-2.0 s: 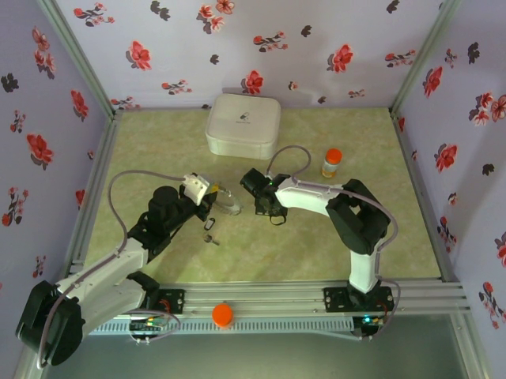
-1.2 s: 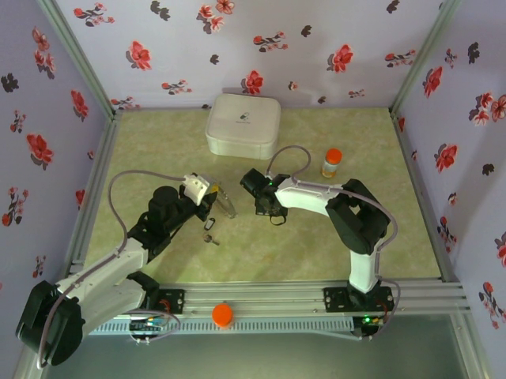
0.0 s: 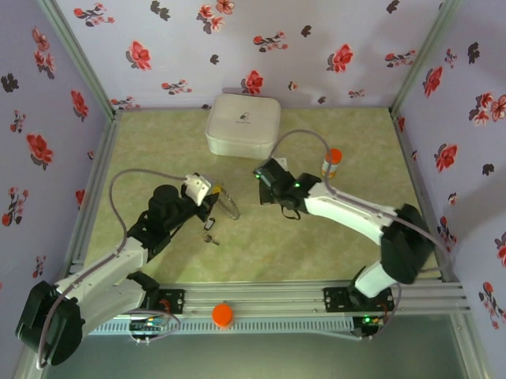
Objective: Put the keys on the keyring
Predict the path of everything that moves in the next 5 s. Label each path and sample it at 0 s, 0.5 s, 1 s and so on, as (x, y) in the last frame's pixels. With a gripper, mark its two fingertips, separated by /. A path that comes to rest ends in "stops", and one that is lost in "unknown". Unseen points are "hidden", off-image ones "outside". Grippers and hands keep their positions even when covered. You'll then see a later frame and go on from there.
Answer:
large metal keyring disc with small rings: (226, 201) (246, 213) (250, 217) (249, 217) (253, 222) (247, 216) (247, 214) (251, 220) (254, 229) stops
key with green tag: hidden (266, 200) (259, 210) (256, 210) (253, 209) (255, 206) (254, 207) (259, 208) (259, 216) (256, 220) hidden
robot's left gripper: (220, 187)/(220, 188) (239, 200)/(239, 201) (245, 207)/(246, 207) (248, 208)/(249, 208) (249, 208)/(249, 209) (248, 207)/(248, 208) (247, 205)/(247, 206) (246, 205)/(246, 205) (251, 214)/(251, 214) (252, 217)/(252, 217) (251, 214)/(252, 219)
robot's right gripper: (271, 189)/(272, 189) (266, 194)/(266, 193) (259, 206)/(259, 205) (255, 206)/(255, 205) (251, 203)/(251, 203) (253, 199)/(254, 199) (254, 200)/(254, 199) (262, 200)/(269, 190) (259, 213)/(261, 205) (254, 218)/(255, 212) (254, 219)/(254, 218)

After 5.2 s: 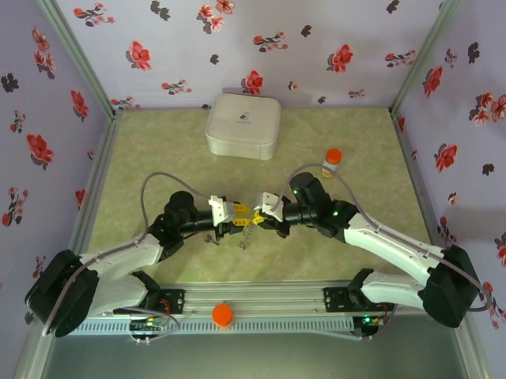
robot's right gripper: (254, 220)/(254, 220) (254, 225)/(254, 219) (256, 223)/(257, 214) (253, 218)/(254, 217) (254, 222)/(254, 221) (254, 223)/(253, 222) (255, 225)/(255, 218) (260, 221)/(261, 213) (258, 215)/(261, 208) (254, 211)/(257, 206) (253, 212)/(256, 208)

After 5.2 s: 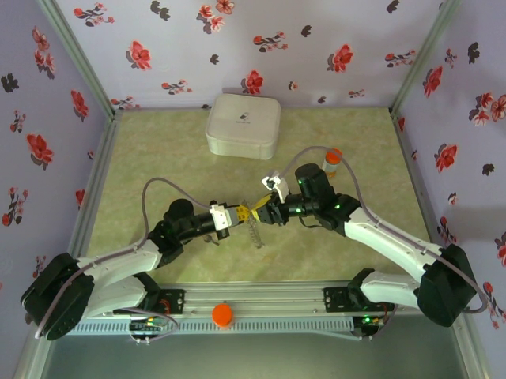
large metal keyring disc with small rings: (252, 223) (251, 223) (249, 222) (251, 223) (253, 223) (253, 226) (251, 226) (251, 230) (250, 233) (249, 237) (253, 229)
robot's left gripper: (250, 212)/(250, 213) (250, 212)/(250, 213) (249, 213)/(250, 213) (249, 211)/(249, 212) (252, 213)/(252, 214) (253, 216)/(253, 216) (252, 216)/(252, 216) (248, 211)/(251, 219) (248, 219)/(249, 225) (251, 227)/(251, 227) (253, 220)/(254, 221)
robot's right gripper: (253, 212)/(256, 207) (254, 212)/(255, 210) (256, 211)/(256, 211) (255, 211)/(258, 207) (260, 219)/(262, 211) (257, 218)/(258, 212) (255, 217)/(255, 215) (253, 216)/(253, 215) (255, 224)/(255, 224) (255, 228)/(255, 227) (263, 225)/(265, 215)

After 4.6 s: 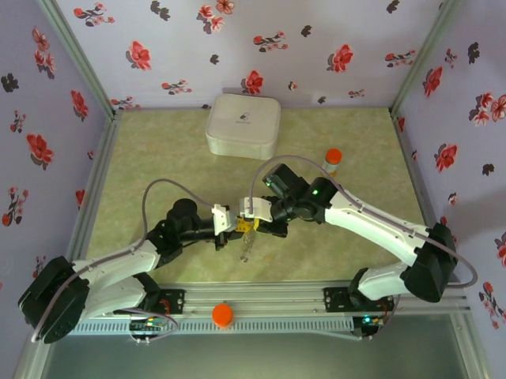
large metal keyring disc with small rings: (249, 238) (254, 227) (259, 226) (259, 225) (258, 223) (257, 222) (256, 220) (257, 219) (259, 220) stops
robot's left gripper: (251, 227)/(251, 227) (254, 218)/(254, 219) (257, 216)/(257, 216) (257, 213)/(257, 213) stops
robot's right gripper: (256, 228)/(256, 227) (267, 226)/(269, 216) (266, 213)/(272, 205) (262, 216)/(269, 211) (263, 216)/(268, 209) (264, 225)/(269, 215) (261, 218)/(265, 211) (265, 214)/(265, 213) (262, 218)/(262, 217) (270, 218)/(274, 211) (263, 213)/(266, 207)

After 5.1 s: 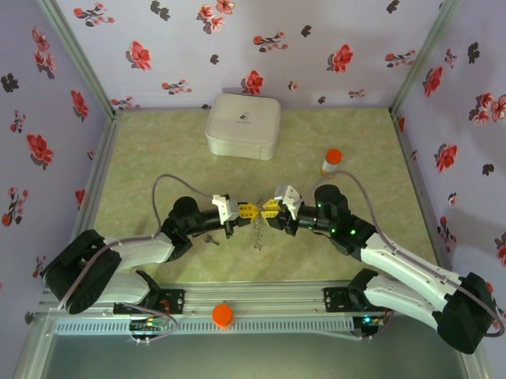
robot's right gripper: (263, 213)/(265, 207) (263, 215)/(265, 209) (261, 214)/(261, 213) (258, 218)/(258, 217) (256, 224)/(257, 214) (266, 226)/(269, 216) (260, 221)/(264, 211) (261, 215)/(262, 211) (260, 214)/(260, 214) (261, 217)/(261, 216) (261, 223)/(261, 222)

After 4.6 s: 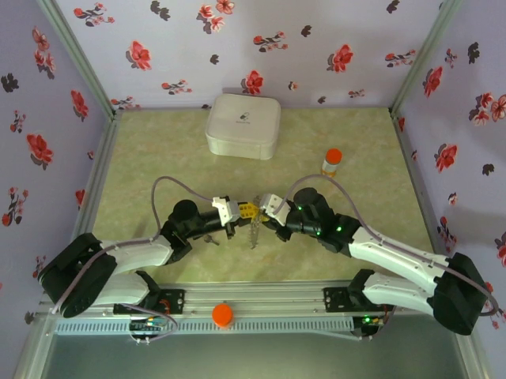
large metal keyring disc with small rings: (255, 222) (259, 225) (263, 228) (257, 229) (263, 225) (255, 218) (226, 197) (219, 184) (232, 204) (253, 215) (260, 220)
key with green tag: (259, 219) (262, 219) (266, 219) (262, 220) (268, 216) hidden hidden hidden hidden hidden (280, 234)
robot's left gripper: (259, 210)/(259, 211) (261, 215)/(261, 216) (261, 216)/(261, 216) (261, 215)/(261, 215) (252, 202)/(259, 221) (226, 182)/(242, 198) (179, 169)/(201, 173) (173, 174)/(194, 175) (173, 177)/(194, 178) (177, 179)/(198, 180) (185, 175)/(206, 178)
robot's right gripper: (261, 218)/(262, 217) (263, 223)/(263, 223) (267, 221)/(267, 221) (271, 217)/(271, 216) (271, 213)/(271, 212) (262, 208)/(262, 207) (234, 180)/(234, 180) (225, 174)/(225, 174) (255, 202)/(255, 202) (286, 227)/(286, 226) (294, 235)/(295, 229)

